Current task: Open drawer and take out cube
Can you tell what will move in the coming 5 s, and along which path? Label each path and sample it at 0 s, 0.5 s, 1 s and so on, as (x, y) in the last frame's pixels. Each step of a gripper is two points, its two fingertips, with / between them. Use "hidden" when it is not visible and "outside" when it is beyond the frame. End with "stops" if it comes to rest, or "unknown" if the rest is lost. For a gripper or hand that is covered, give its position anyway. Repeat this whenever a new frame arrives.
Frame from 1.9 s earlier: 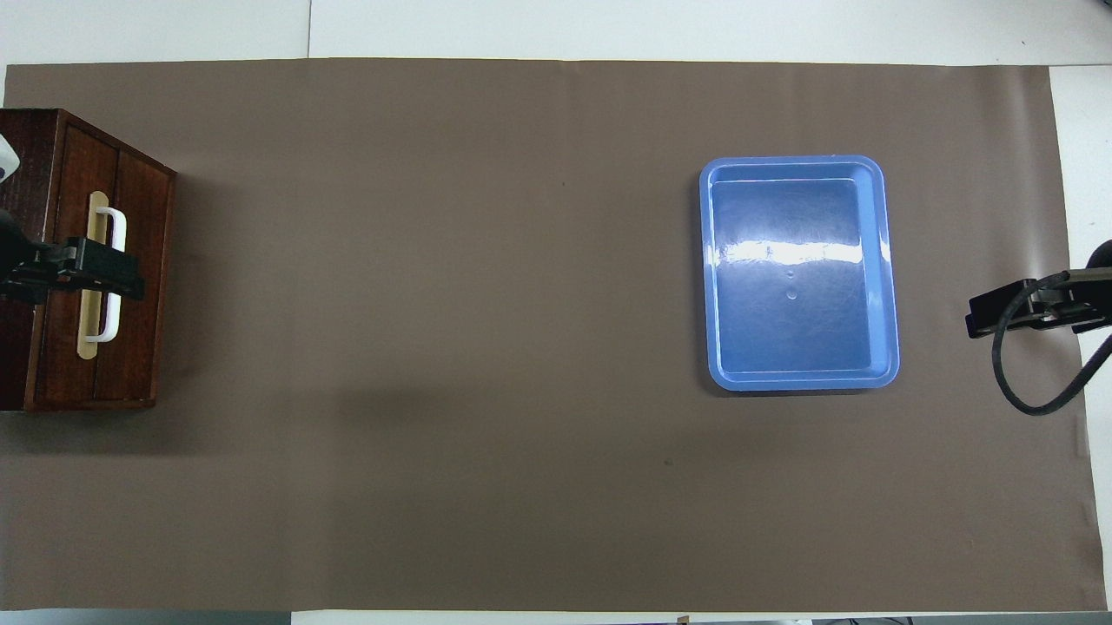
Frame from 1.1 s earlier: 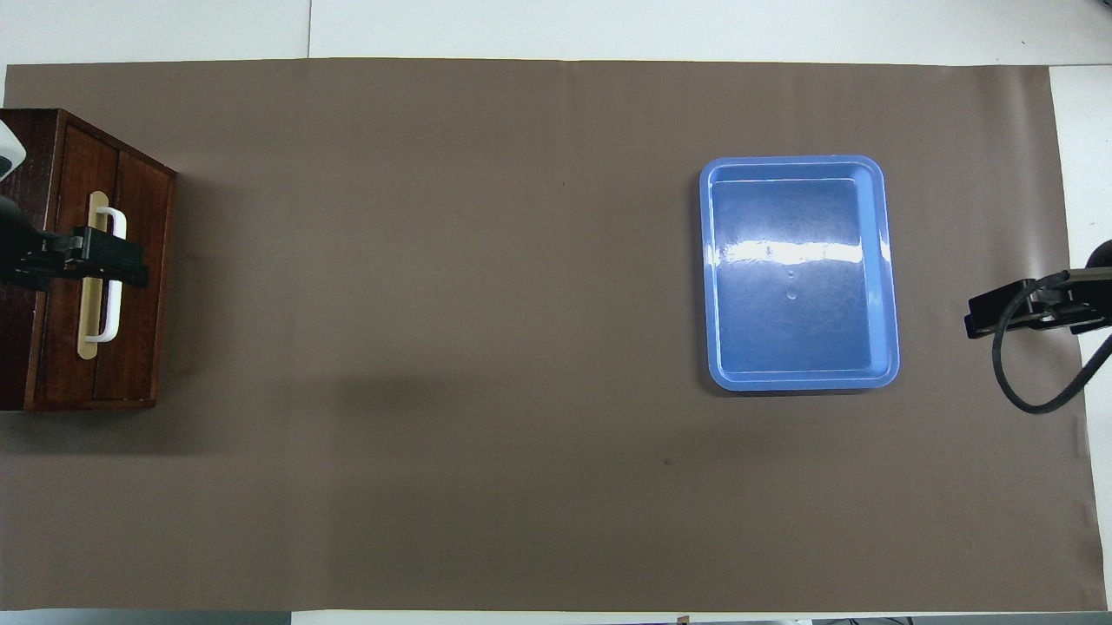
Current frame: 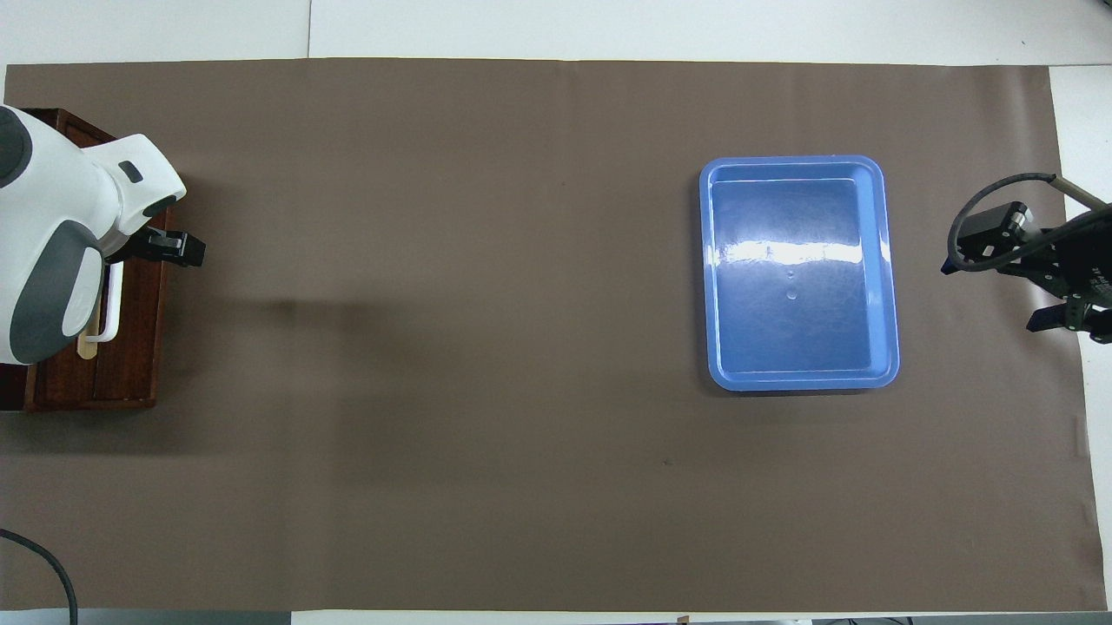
wooden drawer with white handle: (101, 267) (101, 267) (101, 267) (101, 267) (106, 267) (119, 267) (130, 267) stops
robot's left gripper: (180, 256)/(97, 243) (180, 265)/(98, 254) (188, 269)/(108, 258) (195, 258)/(116, 252) (233, 254)/(156, 246) (282, 256)/(207, 247) (308, 260)/(235, 252) (320, 262)/(247, 254) (322, 238)/(245, 238) (228, 200)/(148, 226) (134, 175)/(94, 244)
robot's right gripper: (1029, 319)/(950, 265) (931, 342)/(889, 263) (829, 331)/(805, 250) (747, 303)/(729, 225) (715, 305)/(696, 227) (716, 305)/(698, 226) (724, 297)/(711, 217) (714, 267)/(696, 188) (683, 240)/(665, 166) (642, 238)/(631, 162) (602, 252)/(589, 176)

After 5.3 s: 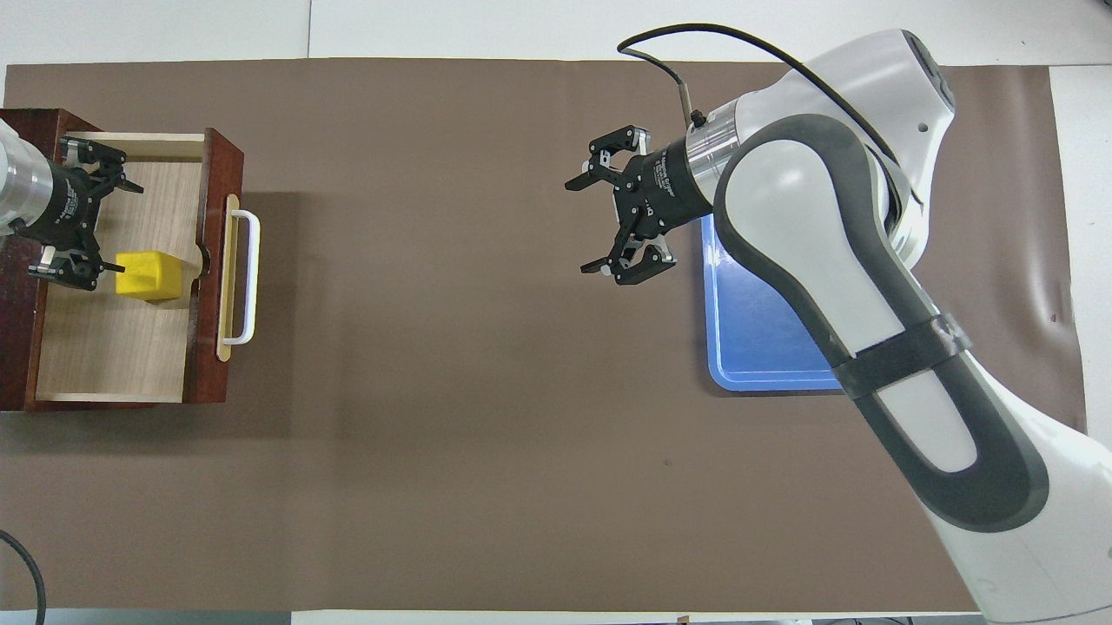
yellow cube: (149, 276) (149, 276) (149, 276) (149, 276) (149, 276) (149, 276) (150, 277) (148, 276) (146, 236) (249, 222) (372, 241)
robot's left gripper: (130, 191)/(113, 264) (127, 235)/(118, 306) (140, 246)/(135, 316) (141, 249)/(137, 318) (130, 250)/(127, 320) (127, 250)/(124, 320) (129, 252)/(127, 318) (132, 260)/(131, 301) (116, 212)/(113, 257) (224, 198)/(224, 244) (357, 224)/(363, 269)

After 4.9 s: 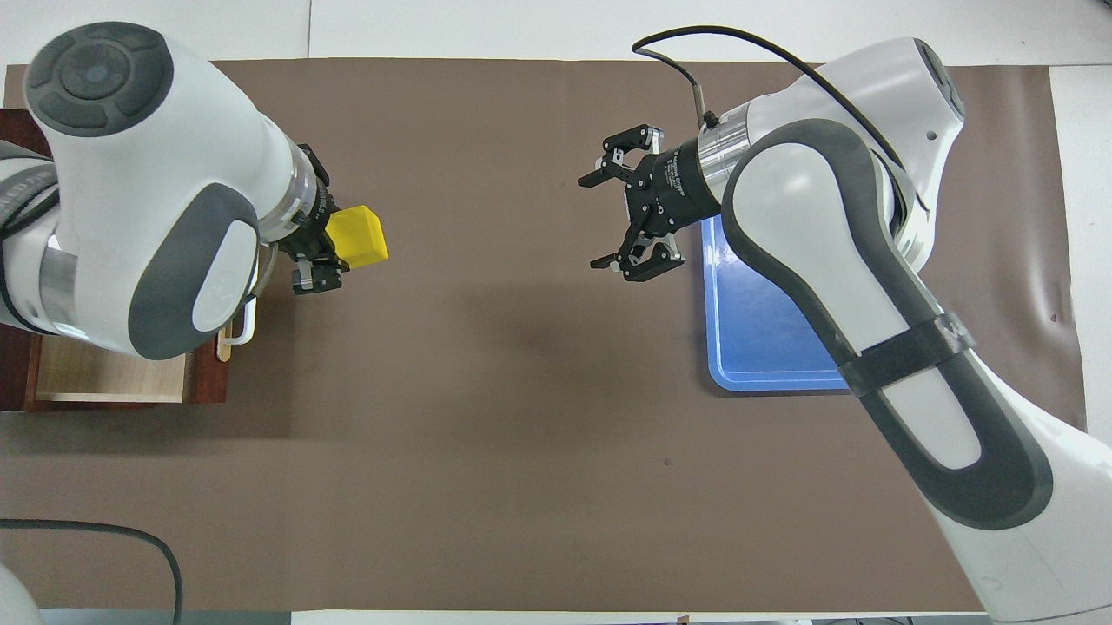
yellow cube: (356, 238) (433, 251) (448, 252) (452, 252) (453, 252) (452, 252) (452, 250) (453, 248) (453, 246) stops
robot's left gripper: (337, 219)/(343, 265) (413, 233)/(420, 277) (424, 234)/(432, 276) (428, 235)/(436, 278) (428, 234)/(436, 277) (427, 234)/(436, 277) (427, 233)/(437, 276) (428, 231)/(438, 274) stops
robot's right gripper: (595, 261)/(583, 186) (595, 262)/(584, 187) (592, 252)/(584, 177) (582, 259)/(572, 183) (564, 259)/(549, 183) (547, 250)/(529, 175) (535, 264)/(514, 191) (530, 261)/(508, 188) (513, 248)/(491, 176) (497, 257)/(473, 187) (488, 268)/(462, 198)

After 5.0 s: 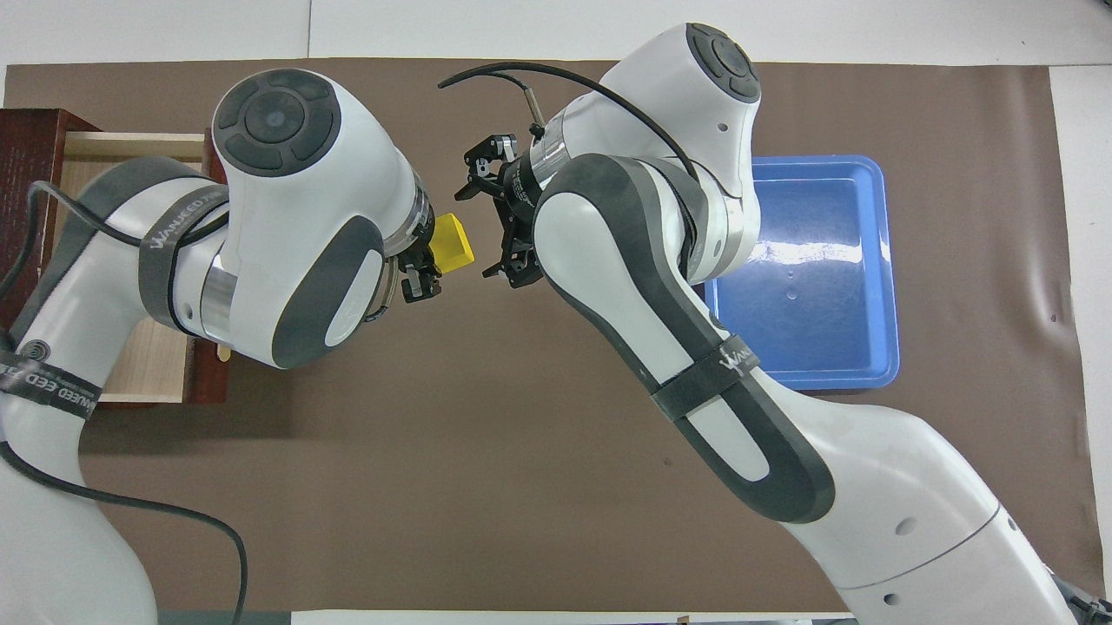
yellow cube: (445, 245) (445, 245) (445, 245) (446, 245) (448, 245) (450, 245) (452, 245) (456, 240) (515, 195) (634, 135) (735, 162)
robot's left gripper: (420, 228)/(430, 270) (420, 228)/(430, 270) (420, 228)/(430, 270) (420, 228)/(431, 270) (422, 229)/(432, 271) (424, 230)/(434, 272) (425, 230)/(435, 272) (412, 211)/(430, 283) (323, 200)/(341, 269) (247, 218)/(253, 286) (205, 221)/(206, 290)
robot's right gripper: (488, 268)/(462, 198) (479, 276)/(453, 206) (478, 276)/(452, 207) (466, 281)/(440, 212) (469, 279)/(444, 210) (462, 265)/(447, 222) (462, 265)/(448, 222) (464, 263)/(449, 221) (519, 218)/(509, 174) (645, 146)/(644, 101) (740, 179)/(741, 138)

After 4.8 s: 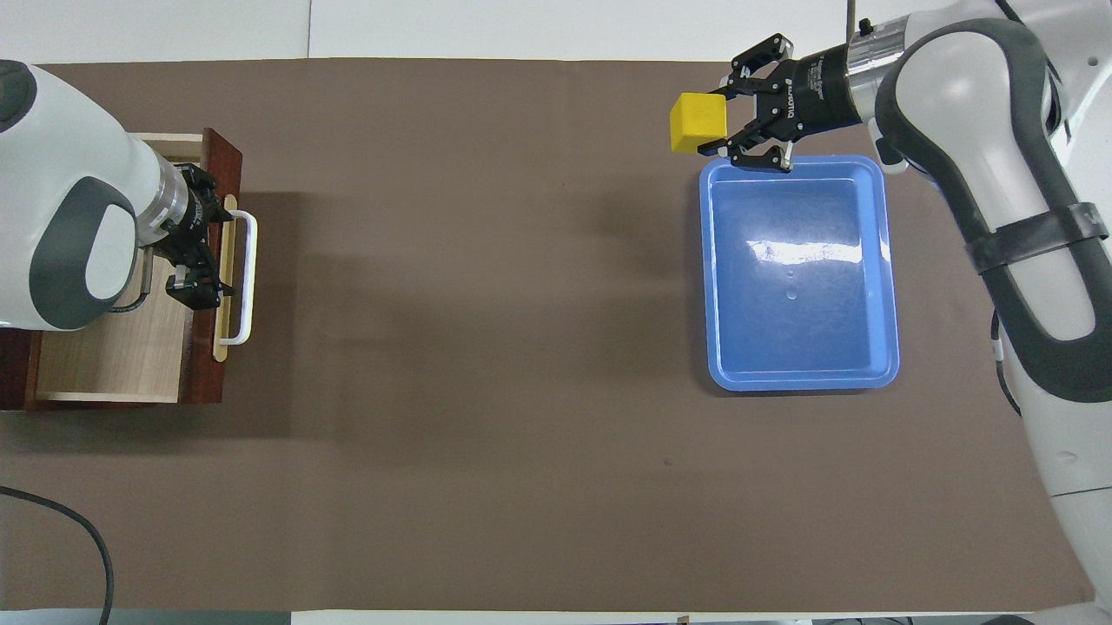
wooden drawer with white handle: (136, 267) (111, 267) (104, 267) stops
yellow cube: (698, 121) (777, 207) (796, 257) (818, 289) (825, 299) stops
robot's left gripper: (221, 220)/(223, 288) (167, 216)/(166, 286) (103, 215)/(101, 286) (79, 217)/(76, 288) (82, 217)/(77, 287) (99, 215)/(64, 286) (165, 256)/(91, 310) (154, 297)/(62, 310) (158, 282)/(69, 290) (165, 290)/(76, 294) (163, 292)/(74, 297)
robot's right gripper: (704, 149)/(705, 105) (777, 223)/(776, 184) (795, 279)/(793, 242) (821, 309)/(819, 273) (825, 315)/(823, 279) (830, 319)/(826, 283) (832, 320)/(827, 280) (910, 297)/(884, 222) (1019, 287)/(946, 233) (1061, 282)/(970, 273) (1053, 291)/(964, 291)

